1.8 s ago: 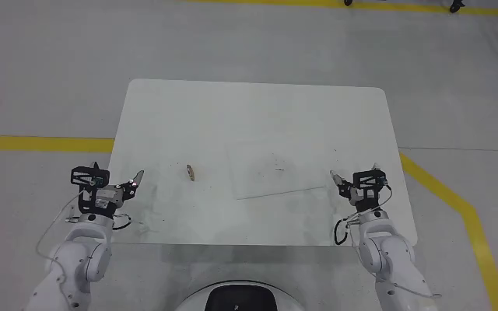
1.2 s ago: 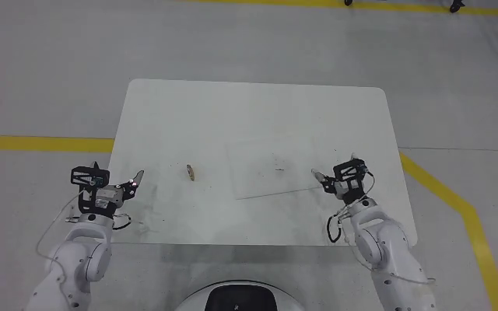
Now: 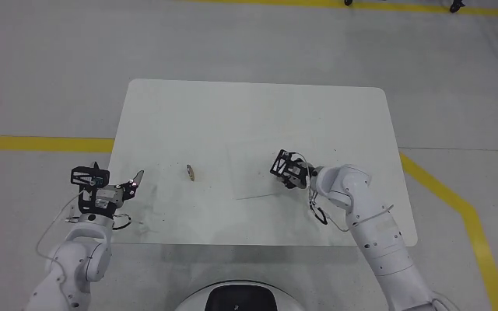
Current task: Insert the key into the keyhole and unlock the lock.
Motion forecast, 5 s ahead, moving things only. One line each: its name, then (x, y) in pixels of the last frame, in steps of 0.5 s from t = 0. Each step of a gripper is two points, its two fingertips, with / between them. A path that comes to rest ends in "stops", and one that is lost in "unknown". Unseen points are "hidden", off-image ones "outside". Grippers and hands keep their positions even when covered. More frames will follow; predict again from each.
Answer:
small silver key: hidden hidden (291, 145) (310, 132) (309, 131) (294, 126) (274, 128) (248, 142) (241, 144) (238, 145) (237, 145)
robot's left gripper: (92, 164)/(145, 172) (92, 164)/(145, 172) (92, 164)/(145, 172) (92, 164)/(145, 172) (92, 162)/(146, 171) (132, 151)/(175, 161) (166, 158)/(177, 155) (208, 163)/(208, 151) (231, 161)/(234, 149) (232, 152)/(235, 142) (233, 148)/(234, 143)
robot's right gripper: (275, 179)/(284, 160) (277, 165)/(278, 165) (287, 146)/(288, 146) (313, 128)/(313, 127) (312, 127)/(312, 127) (290, 116)/(290, 116) (271, 126)/(271, 125) (250, 135)/(250, 135) (241, 140)/(241, 141) (238, 143)/(238, 143) (237, 142)/(237, 142)

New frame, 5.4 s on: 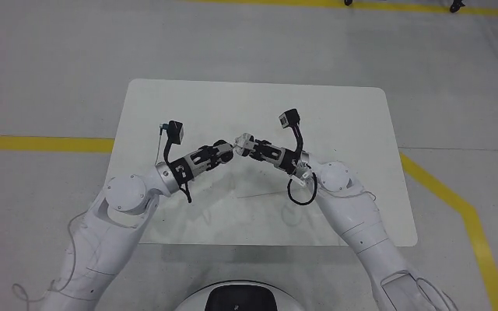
small silver key: (236, 145) (235, 148) (235, 153) (236, 154) (241, 146) (252, 137) (259, 132) stops
robot's left gripper: (232, 145)/(232, 145) (226, 143)/(226, 143) (226, 146)/(226, 146) (228, 147)/(228, 147) (219, 150)/(224, 143) (136, 160)/(152, 165) (160, 172)/(195, 184) (172, 167)/(200, 176) (180, 166)/(199, 172) (190, 169)/(190, 169) (187, 163)/(187, 163)
robot's right gripper: (237, 141)/(237, 141) (235, 157)/(235, 157) (239, 153)/(238, 155) (238, 154)/(237, 154) (239, 150)/(239, 150) (263, 133)/(263, 134) stops

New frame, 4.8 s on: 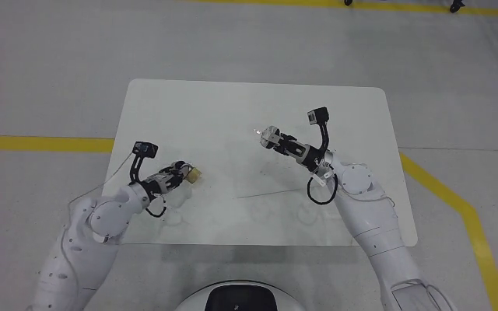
small silver key: (259, 132) (259, 132) (256, 133) (226, 128) (244, 112) (224, 120) (214, 136) (235, 127) (259, 123) (266, 122) (261, 125)
brass padlock: (191, 173) (196, 163) (202, 157) (220, 138) (221, 130) (221, 140) (211, 149) (207, 140) (228, 129) (239, 125) (242, 124)
robot's left gripper: (189, 166)/(189, 166) (195, 158)/(195, 158) (201, 152)/(201, 151) (223, 135)/(223, 135) (221, 132)/(221, 132) (222, 143)/(222, 143) (223, 145)/(223, 145) (215, 134)/(215, 134) (241, 120)/(241, 120) (242, 121)/(241, 120) (246, 120)/(245, 119)
robot's right gripper: (263, 133)/(263, 134) (263, 133)/(263, 134) (259, 134)/(259, 134) (229, 130)/(229, 130) (248, 114)/(247, 114) (226, 122)/(226, 122) (215, 139)/(215, 140) (242, 126)/(242, 126) (263, 123)/(263, 123) (271, 126)/(271, 126) (261, 132)/(262, 132)

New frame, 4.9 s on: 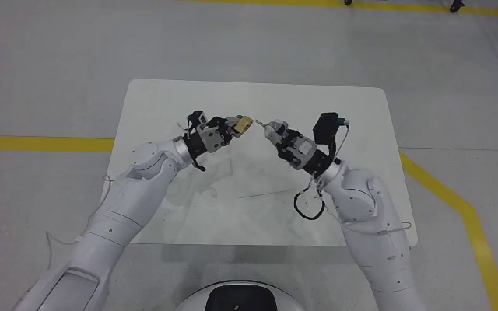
small silver key: (261, 124) (260, 131) (253, 137) (255, 140) (257, 141) (259, 138) (259, 138) (256, 141) (255, 146) stops
brass padlock: (242, 124) (242, 124) (242, 128) (245, 132) (247, 133) (246, 131) (246, 131) (245, 132) (246, 137) stops
robot's left gripper: (244, 119)/(244, 119) (245, 121)/(244, 120) (244, 124)/(244, 123) (247, 128)/(247, 128) (249, 129)/(249, 128) (249, 127)/(248, 126) (249, 127)/(249, 126) (248, 127)/(248, 127) (249, 133)/(249, 133) stops
robot's right gripper: (265, 128)/(265, 127) (263, 134)/(263, 133) (255, 142)/(255, 141) (259, 142)/(259, 142) (259, 144)/(259, 143) (262, 141)/(262, 140) (262, 141)/(262, 140) (258, 144)/(257, 143) (257, 148)/(257, 148) stops

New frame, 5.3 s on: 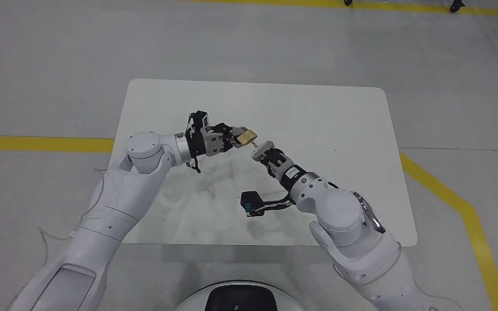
brass padlock: (245, 136) (246, 137) (245, 135) (244, 132) (249, 133) (253, 136) (255, 138) (255, 139) (254, 141) (254, 143) (254, 145)
robot's left gripper: (247, 132)/(247, 131) (249, 133)/(249, 133) (250, 133)/(250, 132) (248, 129)/(247, 129) (254, 133)/(254, 132) (256, 134)/(256, 133) (257, 135)/(257, 134) (258, 136)/(257, 135) (258, 138)/(258, 138) (258, 140)/(258, 139) (260, 143)/(259, 142)
robot's right gripper: (259, 148)/(259, 147) (258, 148)/(258, 147) (263, 146)/(263, 146) (260, 147)/(260, 146) (271, 143)/(271, 143) (269, 143)/(269, 143) (271, 143)/(271, 143) (273, 144)/(273, 144) (272, 145)/(272, 145) (270, 148)/(270, 147) (266, 148)/(266, 148)

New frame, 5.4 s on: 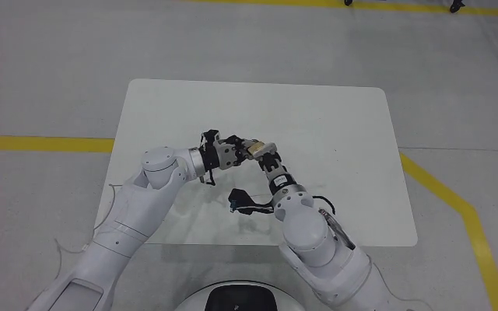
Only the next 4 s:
small silver key: (259, 151) (255, 146) (250, 141) (247, 138) (246, 137) (245, 137) (243, 134) (241, 129) (241, 128)
brass padlock: (254, 147) (249, 141) (244, 134) (240, 131) (240, 131) (239, 131) (238, 128) (237, 123) (237, 121)
robot's left gripper: (259, 144)/(259, 143) (253, 134)/(253, 133) (244, 126)/(244, 126) (243, 124)/(243, 124) (245, 124)/(245, 123) (247, 124)/(246, 123) (243, 118)/(243, 118) (239, 114)/(239, 114) (241, 114)/(241, 114)
robot's right gripper: (268, 154)/(263, 144) (262, 160)/(259, 139) (264, 170)/(297, 128) (272, 164)/(294, 130) (257, 134)/(257, 134) (249, 132)/(249, 132) (256, 130)/(256, 129) (247, 150)/(261, 117) (229, 156)/(264, 111)

